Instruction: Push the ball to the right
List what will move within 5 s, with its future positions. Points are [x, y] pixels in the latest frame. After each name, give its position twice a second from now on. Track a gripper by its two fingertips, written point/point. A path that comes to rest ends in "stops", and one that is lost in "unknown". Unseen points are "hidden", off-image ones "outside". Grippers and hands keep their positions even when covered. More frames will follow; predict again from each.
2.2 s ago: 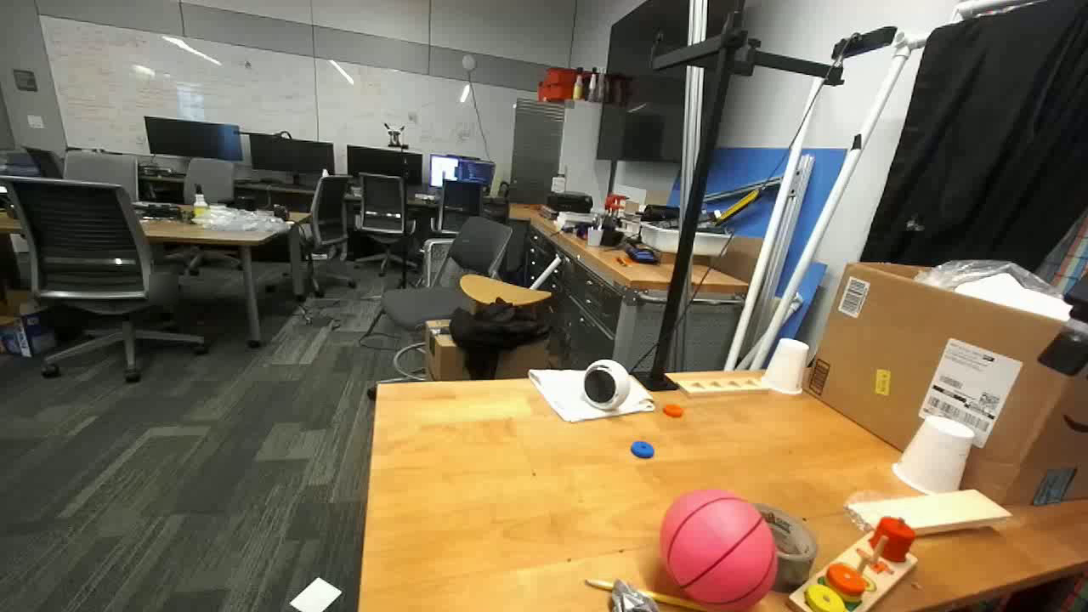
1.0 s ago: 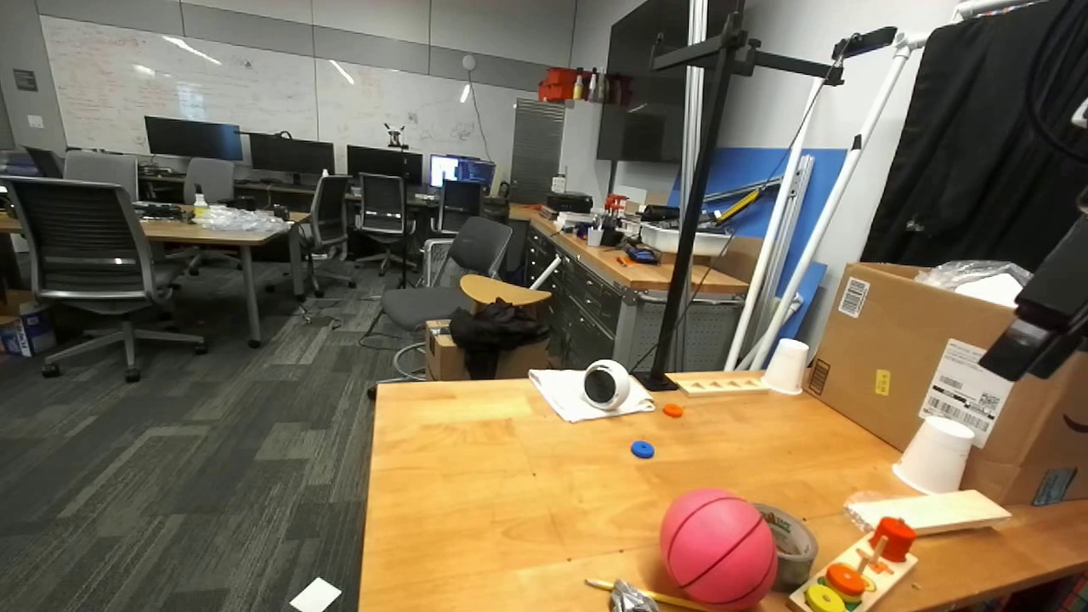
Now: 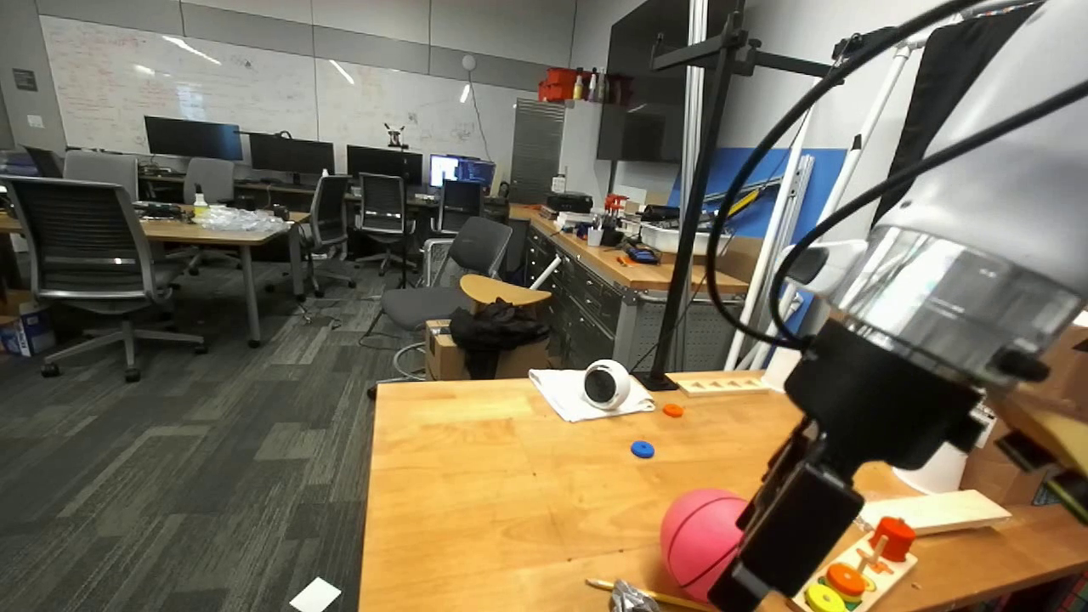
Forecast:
pink basketball: [717, 549] [717, 549] [720, 543] [736, 499] [731, 481] [731, 478] [733, 477] [736, 477] [739, 476] [766, 450] [807, 445]
gray duct tape roll: [773, 546] [773, 546] [778, 543] [809, 525] [808, 525] [808, 525] [809, 525] [810, 525] [812, 525] [822, 525] [823, 525]
gripper: [745, 534]/[724, 606] [694, 603]/outside [674, 583]/outside [723, 431]/[707, 463] [772, 337]/[755, 365] [749, 453]/[737, 486] [733, 513]/[718, 551] [698, 551]/[676, 595] [685, 503]/[662, 536] [774, 385]/[758, 416] [834, 348]/[815, 382]

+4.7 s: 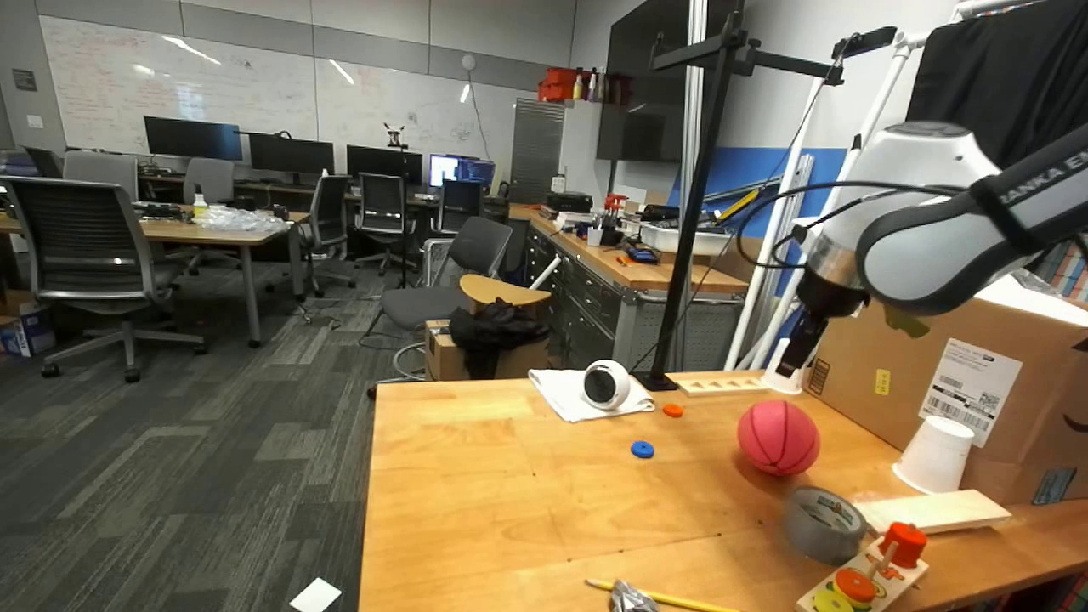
pink basketball: [777, 439] [822, 448] [819, 455] [795, 455] [786, 454] [802, 454] [809, 456] [808, 433] [824, 420] [868, 429] [884, 440]
gripper: [799, 337]/[785, 371] [842, 390]/[822, 424] [869, 460]/[852, 497] [885, 492]/[891, 538] [831, 495]/[841, 547] [768, 493]/[772, 543] [773, 495]/[767, 536] [812, 385]/[806, 419] [821, 295]/[808, 330] [827, 401]/[815, 437] [829, 435]/[819, 473]

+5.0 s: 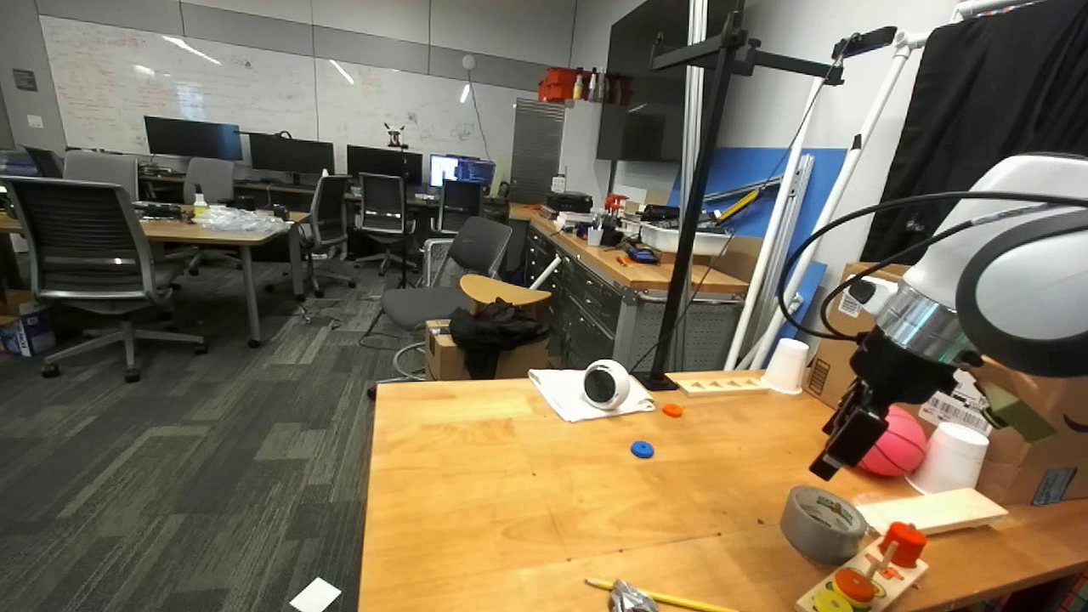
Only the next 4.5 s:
gripper: [829, 435]/[819, 473] [841, 459]/[833, 499] [857, 453]/[853, 495] [888, 450]/[885, 487] [898, 456]/[895, 492] [877, 419]/[870, 454] [874, 397]/[865, 434] [882, 391]/[880, 433] [858, 330]/[860, 376] [872, 348]/[867, 394]

